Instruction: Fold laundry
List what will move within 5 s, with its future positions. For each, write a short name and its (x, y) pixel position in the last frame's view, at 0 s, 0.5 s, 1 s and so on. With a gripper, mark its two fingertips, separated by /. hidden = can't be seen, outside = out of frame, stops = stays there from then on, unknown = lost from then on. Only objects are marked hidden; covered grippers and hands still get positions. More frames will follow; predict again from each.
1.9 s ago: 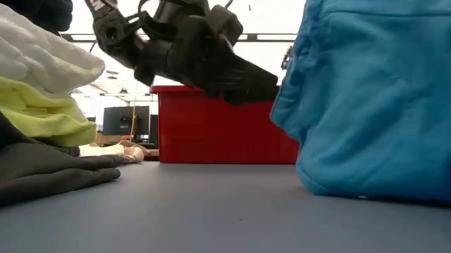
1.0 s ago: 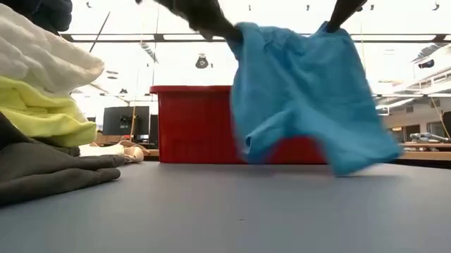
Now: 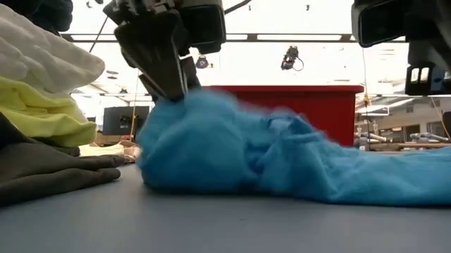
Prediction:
blue shorts: (289, 158) (289, 160) (290, 160) (292, 159) (292, 159) (290, 160) (285, 163) (285, 163) (285, 163) (352, 179) (353, 179)
robot's left gripper: (181, 106)/(177, 97) (188, 132)/(190, 121) (207, 179)/(213, 176) (211, 129)/(216, 125) (194, 146)/(201, 143) (212, 105)/(211, 97) (217, 150)/(217, 149) (258, 52)/(256, 39) (285, 93)/(293, 74) (264, 80)/(270, 48) (294, 64)/(280, 44)
robot's right gripper: outside (360, 123)/(364, 131) (377, 186)/(379, 188) (366, 147)/(368, 150) (368, 143)/(372, 148) (342, 148)/(343, 149) (337, 111)/(338, 117) (409, 107)/(394, 113) (416, 188)/(391, 186) (374, 76)/(363, 94) outside

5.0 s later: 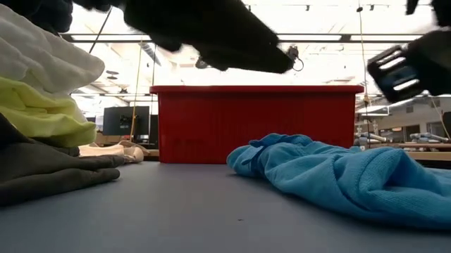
blue shorts: (352, 179) (356, 181) (354, 168) (337, 140) (297, 141) (289, 148) (281, 154) (281, 155) (283, 147) (278, 132) hidden
robot's left gripper: (286, 63)/(272, 42) (397, 171)/(399, 205) (399, 183)/(400, 184) (313, 88)/(313, 88) (241, 132)/(241, 132) (234, 152)/(237, 151) (219, 114)/(228, 110) (189, 110)/(196, 104) (180, 89)/(187, 84) (175, 82)/(182, 76) (164, 60)/(171, 54)
robot's right gripper: outside outside outside (430, 86)/(429, 88) (300, 128)/(300, 128) (304, 164)/(307, 167) (289, 86)/(285, 94) (231, 125)/(232, 123) (247, 177)/(253, 172) (242, 81)/(243, 84) (219, 30)/(220, 32)

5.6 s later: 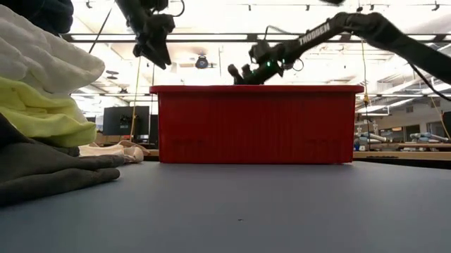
white garment: (41, 53) (41, 53) (41, 53) (41, 53) (41, 53) (41, 53) (41, 53) (41, 55) (43, 63) (39, 59) (38, 57)
dark navy garment: (39, 13) (39, 13) (39, 13) (39, 13) (39, 13) (39, 13) (39, 13) (32, 11) (28, 15) (19, 13) (16, 12)
robot's left gripper: (165, 69)/(169, 64) (170, 77)/(174, 72) (171, 77)/(174, 72) (151, 67)/(155, 61) outside outside outside outside outside outside outside
robot's right gripper: (225, 96)/(227, 98) (241, 112)/(248, 118) (269, 102)/(282, 104) (236, 69)/(243, 77) outside/(213, 13) outside/(214, 3) outside (145, 1)/(165, 56) outside/(87, 37) outside/(39, 55) outside/(67, 60)

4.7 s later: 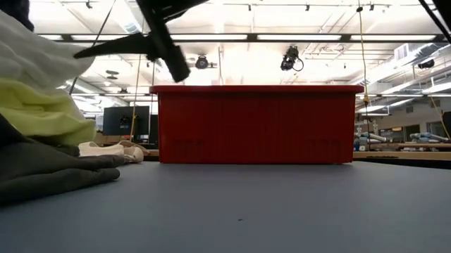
white garment: (37, 53) (39, 59) (40, 65) (42, 70) (10, 61) (4, 63) (4, 55) (7, 54) (11, 53) (42, 48) (73, 42)
dark navy garment: (13, 11) (18, 14) (23, 17) (28, 20) (8, 24) hidden hidden hidden hidden hidden hidden
yellow garment: (42, 115) (43, 116) (43, 118) (44, 120) (14, 121) (8, 111) (18, 109) (18, 110) (19, 111) (53, 106) (87, 101)
dark gray trousers: (44, 167) (44, 167) (44, 167) (44, 167) (31, 168) (28, 169) (28, 169) (28, 169) (28, 169) (46, 163) (63, 158)
robot's right gripper: outside/(78, 53) outside/(66, 59) (59, 17)/(77, 76) (55, 17)/(76, 73) outside outside outside outside outside/(4, 23) outside/(22, 28) outside/(176, 8)

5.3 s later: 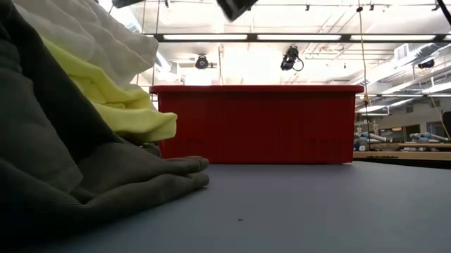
white garment: (92, 39) (92, 40) (89, 47) (82, 49) (85, 39) (88, 30) (161, 25) (210, 53) (238, 63) hidden hidden
dark navy garment: (81, 0) (85, 1) (98, 7) (95, 14) hidden hidden hidden (215, 11) (241, 33) (238, 84) hidden
yellow garment: (107, 98) (108, 100) (111, 105) (109, 107) (102, 99) (95, 90) stops
robot's left gripper: outside outside outside (2, 76)/outside outside outside outside (201, 21)/(202, 18) (227, 38)/(227, 35) (217, 118)/(220, 115) (198, 113)/(210, 101)
robot's right gripper: outside/(124, 1) outside outside/(123, 69) (54, 46)/(75, 92) (63, 45)/(66, 51) outside outside (223, 22)/(224, 25) (252, 44)/(253, 46) (245, 110)/(250, 116) (257, 92)/(267, 104)

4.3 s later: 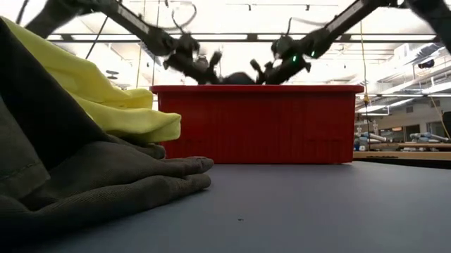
red plastic bin: (256, 124) (256, 124) (243, 124) stops
yellow garment: (95, 90) (95, 90) (95, 90) (95, 90) (95, 90) (95, 90) (95, 90) (112, 88) (134, 85) (154, 83) (167, 83)
dark gray trousers: (74, 156) (74, 156) (74, 156) (74, 156) (74, 156) (74, 156) (74, 156) (83, 156) (94, 155) (104, 155) (111, 155)
robot's left gripper: (228, 86)/(229, 84) (205, 125)/(216, 114) (202, 97)/(212, 87) (198, 133)/(208, 130) (190, 68)/(198, 62) (166, 12)/outside (49, 18)/outside outside outside (24, 149)/(25, 128) (7, 156)/(6, 130)
robot's right gripper: (245, 93)/(246, 95) (253, 105)/(264, 117) (260, 77)/(270, 89) (254, 75)/(264, 88) (239, 61)/(248, 76) outside/(242, 22) outside outside/(181, 15) outside/(248, 46) (133, 72)/(206, 166) (234, 85)/(315, 159)

